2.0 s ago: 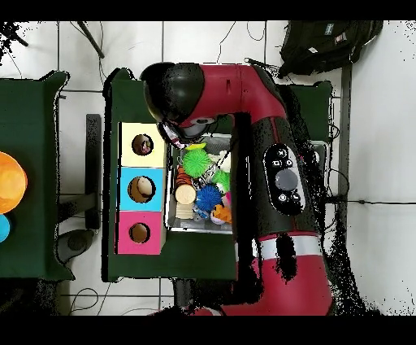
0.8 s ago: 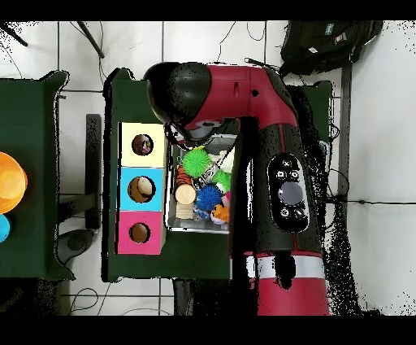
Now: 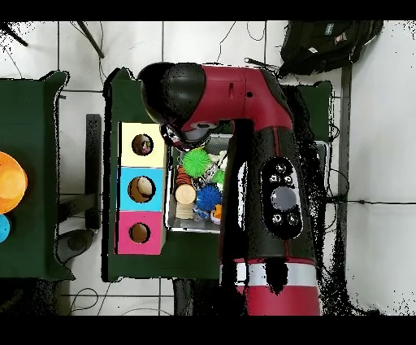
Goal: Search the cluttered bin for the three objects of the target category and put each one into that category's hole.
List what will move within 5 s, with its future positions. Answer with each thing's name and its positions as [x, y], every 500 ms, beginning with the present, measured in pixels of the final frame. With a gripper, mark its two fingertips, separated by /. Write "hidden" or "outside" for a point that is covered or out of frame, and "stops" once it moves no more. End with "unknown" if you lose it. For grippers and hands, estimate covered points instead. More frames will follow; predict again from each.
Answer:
polka-dot cloth: [177, 135] [163, 135] [151, 136] [151, 136] hidden hidden [153, 165] [150, 173] [148, 174] [147, 172] [143, 167]
gripper: [192, 139]/[192, 139] [182, 138]/[182, 138] [173, 136]/[173, 136] [173, 137]/[173, 137] [166, 140]/[166, 140] [156, 148]/[156, 148] [148, 160]/[148, 160] [140, 172]/[140, 172] [136, 173]/[136, 173] stops

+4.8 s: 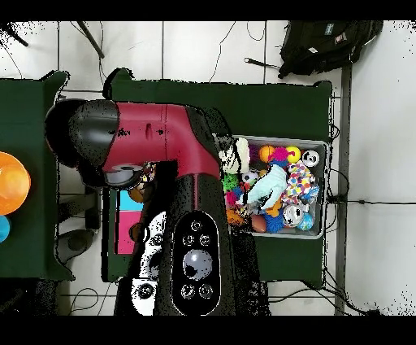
polka-dot cloth: [146, 171] [141, 163] [134, 156] [126, 152] [124, 150] [125, 143] [128, 138] [135, 139] [142, 145] [145, 149] [145, 150]
gripper: [135, 174]/[135, 174] [133, 170]/[133, 170] [128, 162]/[128, 162] [118, 159]/[118, 159] [114, 158]/[114, 158] [114, 151]/[114, 151] [117, 141]/[117, 141] [123, 136]/[123, 136] [133, 133]/[133, 133] [145, 128]/[145, 128] [151, 125]/[151, 125]

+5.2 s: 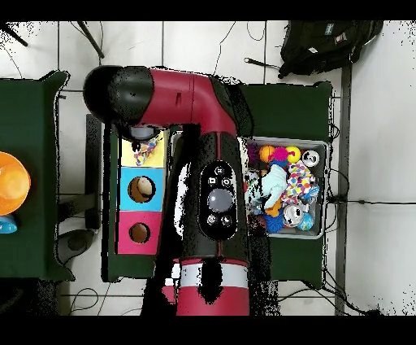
polka-dot cloth: [145, 150] [144, 150] [144, 150] hidden hidden hidden [146, 147] [139, 147] [137, 148] [139, 147] [146, 144]
gripper: [150, 125]/[150, 125] [144, 132]/[144, 132] [140, 137]/[140, 137] [147, 138]/[147, 138] [156, 141]/[156, 141] [159, 144]/[159, 144] [149, 146]/[149, 146] [129, 151]/[129, 151] [122, 156]/[122, 156] [129, 155]/[129, 155] [143, 147]/[143, 147]

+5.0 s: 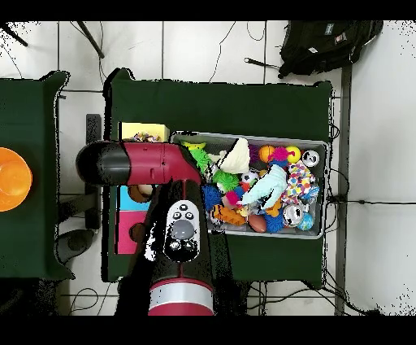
polka-dot cloth: [146, 144] [151, 135] [150, 130] [148, 131] [151, 136] [152, 142] [152, 143] [148, 143] [145, 145] [140, 148] [138, 150]
gripper: [143, 147]/[143, 147] [153, 134]/[153, 134] [154, 129]/[154, 129] [151, 132]/[151, 132] [151, 142]/[151, 142] [154, 150]/[154, 150] [151, 147]/[151, 147] [146, 150]/[146, 150] [136, 151]/[136, 151] [125, 155]/[125, 155] [122, 156]/[122, 156]

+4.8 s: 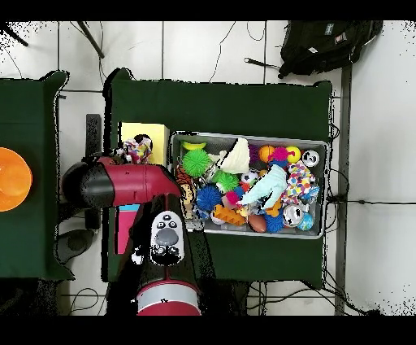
polka-dot cloth: [137, 150] [138, 149] [143, 147] [150, 145] [152, 145] [154, 145] [153, 145] [151, 145] [149, 146] stops
gripper: [122, 156]/[122, 156] [122, 156]/[122, 156] [131, 151]/[131, 151] [143, 149]/[143, 149] [148, 151]/[148, 151] [146, 150]/[149, 149] [141, 148]/[150, 147] [139, 151]/[149, 149] [133, 158]/[146, 156] [136, 156]/[136, 156] [134, 152]/[136, 152]

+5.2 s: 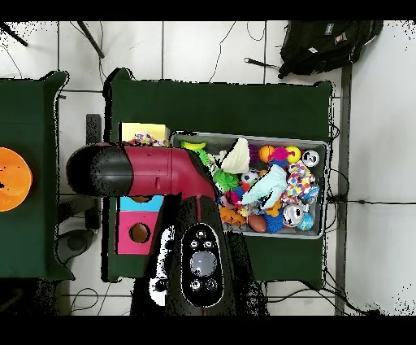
gripper: [130, 153]/[143, 150] [147, 152]/[163, 150] [168, 139]/[184, 138] [169, 138]/[186, 137] [164, 139]/[180, 137] [165, 143]/[180, 141] [167, 146]/[182, 144] [166, 145]/[182, 143] [164, 145]/[179, 143] [161, 144]/[176, 142] [158, 139]/[174, 137]

